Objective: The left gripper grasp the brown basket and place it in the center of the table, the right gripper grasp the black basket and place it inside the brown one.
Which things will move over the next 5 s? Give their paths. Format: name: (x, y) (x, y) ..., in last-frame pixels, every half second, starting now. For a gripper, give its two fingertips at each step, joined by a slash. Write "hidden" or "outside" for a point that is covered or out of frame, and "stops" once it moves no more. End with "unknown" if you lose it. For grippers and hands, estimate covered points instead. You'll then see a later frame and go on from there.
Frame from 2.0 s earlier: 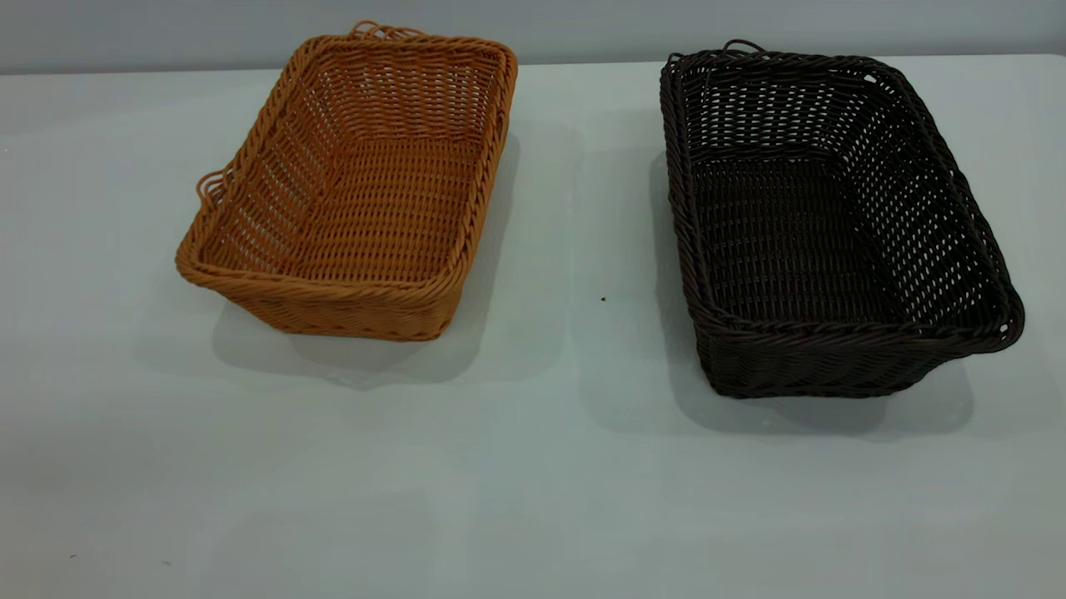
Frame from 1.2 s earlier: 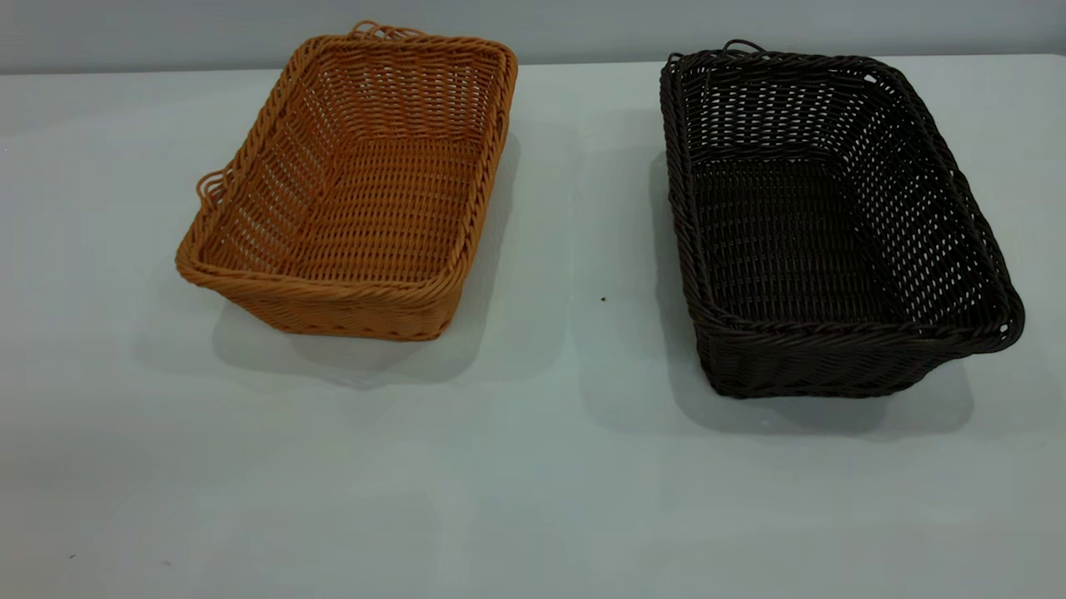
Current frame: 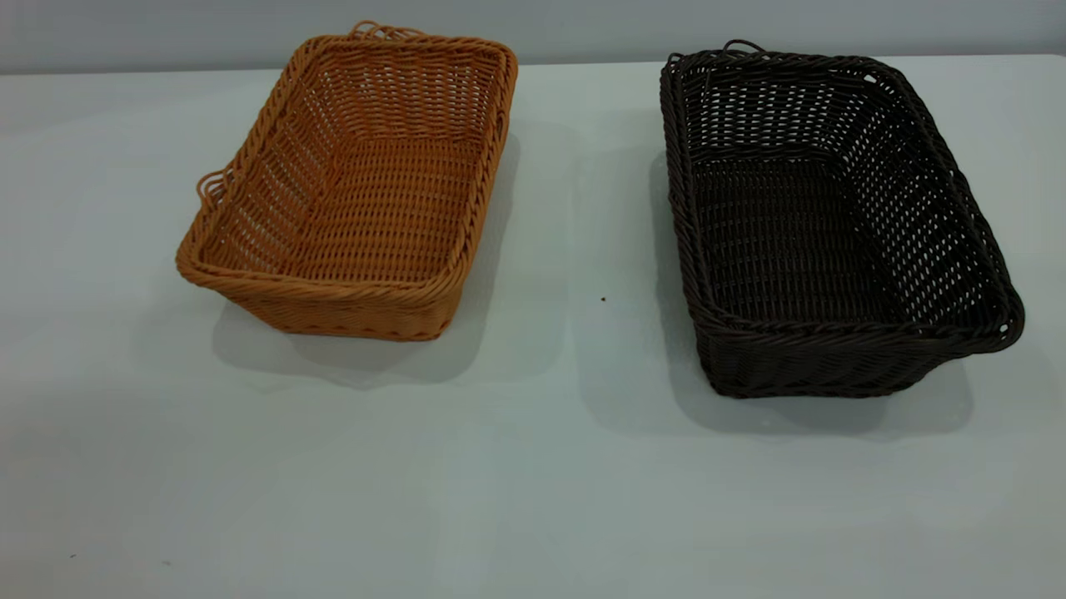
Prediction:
robot's left gripper: outside outside outside outside outside outside outside outside (132, 102)/(197, 96) (257, 176)/(311, 176) (268, 172)/(303, 172)
robot's right gripper: outside outside (700, 329)/(795, 369) (648, 262)/(707, 340) (760, 282)/(811, 363) (796, 280)/(838, 361) (830, 304)/(868, 382) (820, 352)/(858, 428) (804, 326)/(840, 399) (825, 340)/(860, 405) (839, 361)/(857, 395)

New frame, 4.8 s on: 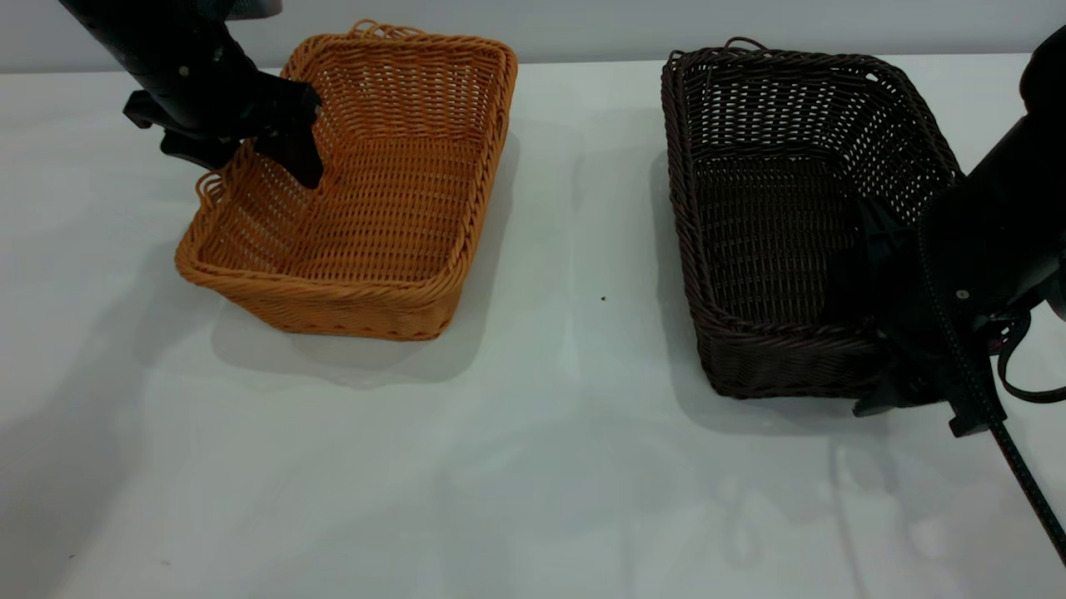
brown wicker basket: (356, 188) (372, 185) (361, 190) (405, 224) (449, 258) (493, 291) (495, 293) (499, 293) (511, 295) (523, 296) (523, 296)
black wicker basket: (826, 225) (785, 223) (818, 140) (837, 99) (856, 59) (875, 18) (785, 21) (694, 57) (608, 151) (523, 244) (520, 249)
robot's left gripper: (261, 178)/(312, 178) (281, 167)/(291, 167) (274, 167)/(283, 168) (399, 175)/(402, 183) (507, 191)/(506, 200) (523, 134)/(522, 178) outside outside outside outside outside
robot's right gripper: (833, 349)/(863, 406) (843, 369)/(849, 382) (895, 271)/(902, 283) (939, 72)/(948, 83) (995, 38)/(1005, 48) (1031, 34)/(1041, 44) (1020, 13)/(1029, 24) (745, 113)/(755, 120) (674, 230)/(685, 233) (694, 239)/(721, 244) (743, 75)/(822, 75)

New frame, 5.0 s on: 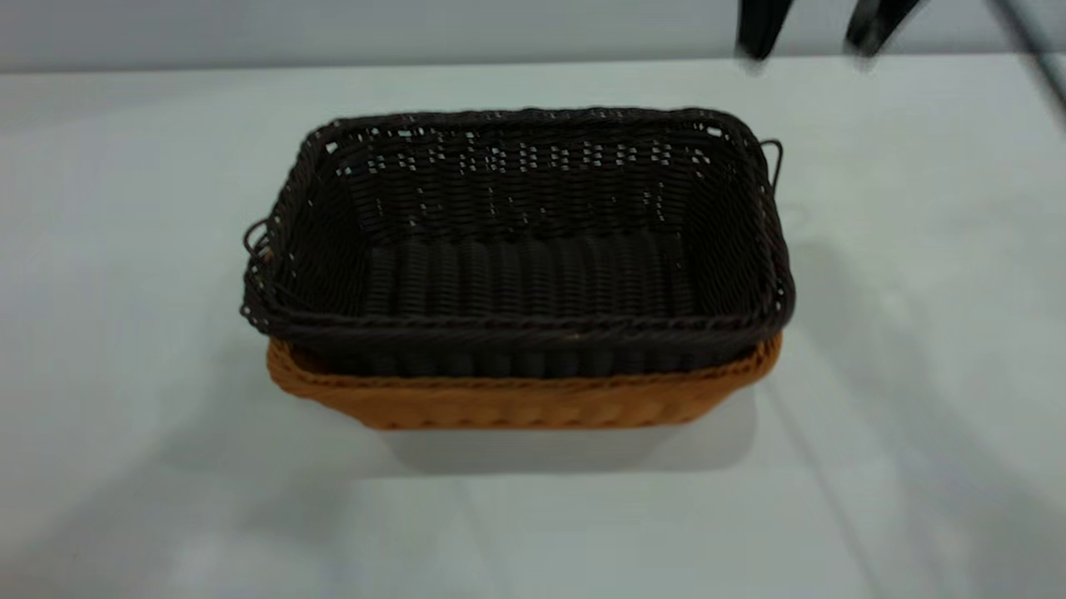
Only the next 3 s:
robot's right gripper: (754, 46)/(832, 45) outside outside outside outside outside outside

